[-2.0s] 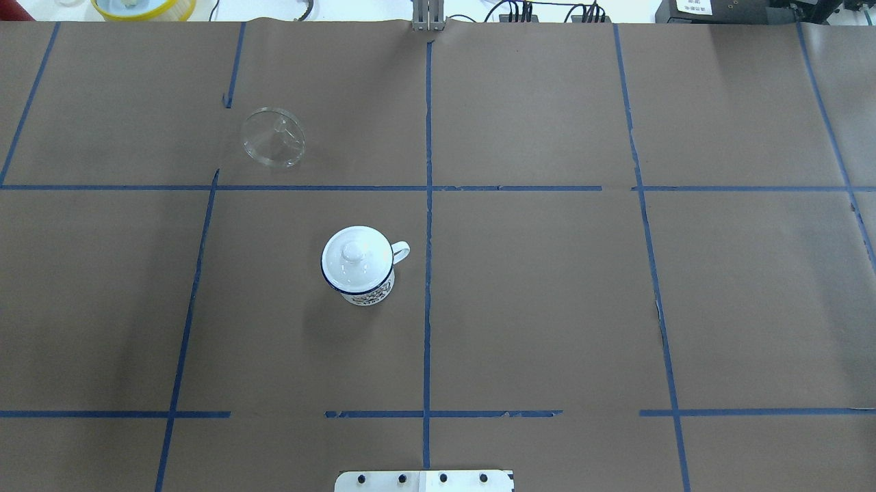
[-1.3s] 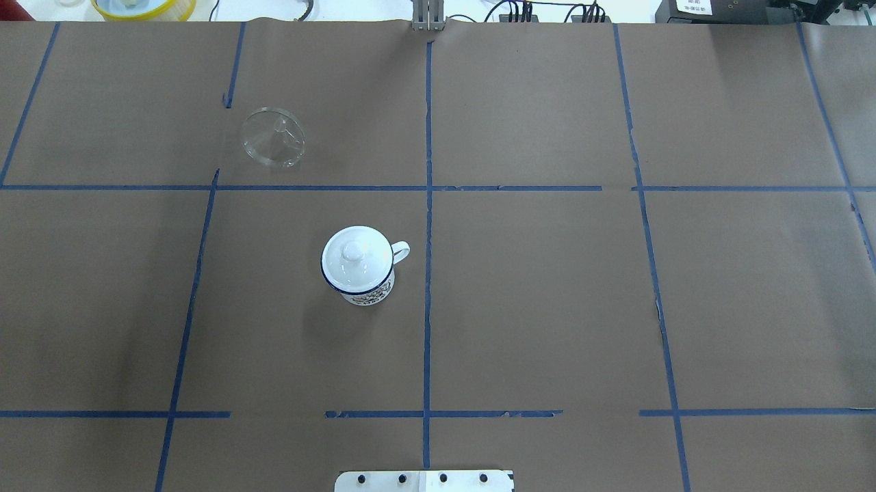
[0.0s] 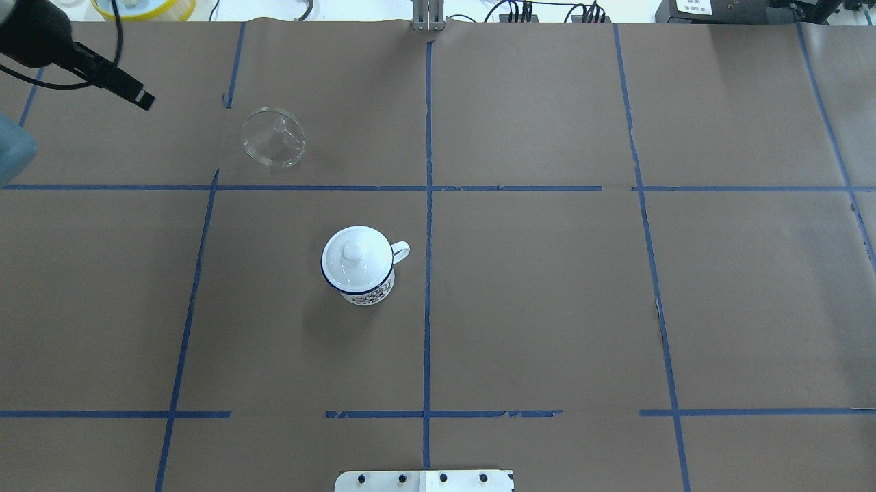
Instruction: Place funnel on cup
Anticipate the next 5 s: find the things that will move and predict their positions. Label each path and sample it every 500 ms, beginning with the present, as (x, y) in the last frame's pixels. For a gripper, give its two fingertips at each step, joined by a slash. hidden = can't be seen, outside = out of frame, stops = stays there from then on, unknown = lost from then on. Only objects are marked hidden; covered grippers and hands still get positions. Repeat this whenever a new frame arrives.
white lid with knob: (357, 258) (357, 258) (357, 258) (357, 258) (357, 258) (357, 258) (356, 258) (349, 255) (303, 241) (272, 234) (261, 237)
robot's left gripper: (125, 91)/(171, 113) (225, 149)/(279, 159) (283, 189)/(341, 194) (312, 230)/(372, 233) (323, 251)/(381, 255) (335, 256)/(371, 258) (342, 256)/(366, 258) (341, 250)/(363, 251) (294, 226)/(317, 229) (245, 236)/(266, 239) (238, 237)/(257, 240)

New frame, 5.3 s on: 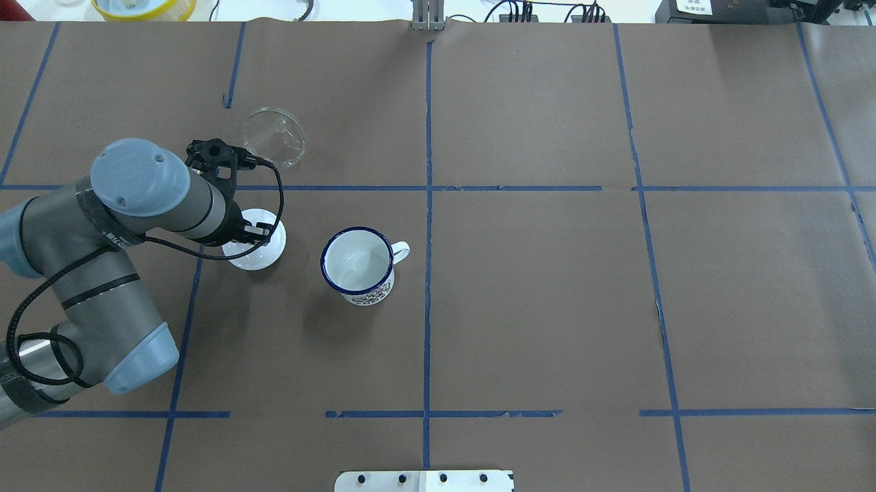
clear glass funnel: (274, 138) (274, 138) (274, 138) (274, 138) (274, 138) (274, 138) (264, 93) (240, 86) (211, 97) (272, 170) (349, 241)
robot's left gripper: (237, 237)/(261, 241) (222, 214)/(275, 219) (252, 179)/(301, 160) (271, 149)/(304, 115) (277, 137)/(305, 102) (283, 129)/(302, 105) (284, 65)/(285, 64) (256, 41)/(258, 39) (250, 76)/(252, 75) (328, 181)/(330, 181) (374, 233)/(376, 233)

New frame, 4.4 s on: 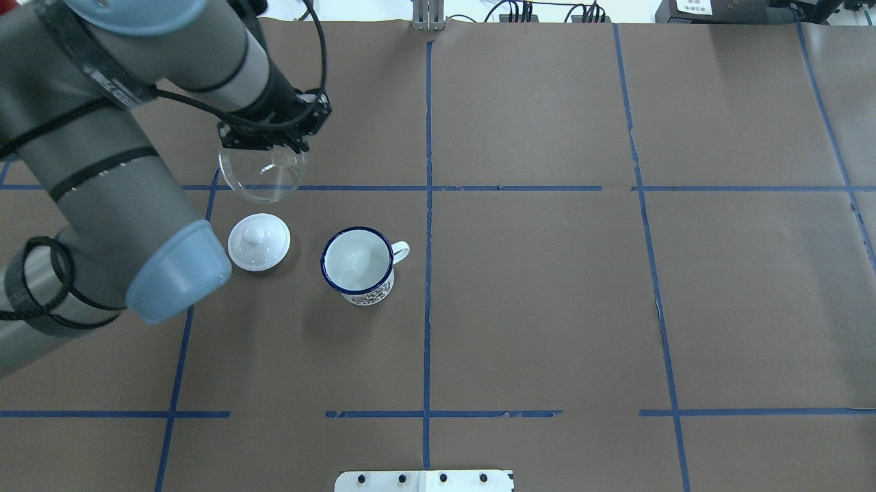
clear glass funnel: (261, 160) (338, 230) (351, 246) (354, 252) stops
robot's left gripper: (317, 167)/(320, 167) (371, 231)/(374, 231) (379, 245)/(381, 244) (377, 258)/(394, 257) (341, 251)/(404, 247) (274, 174)/(336, 173) (93, 81)/(152, 92) outside outside outside outside

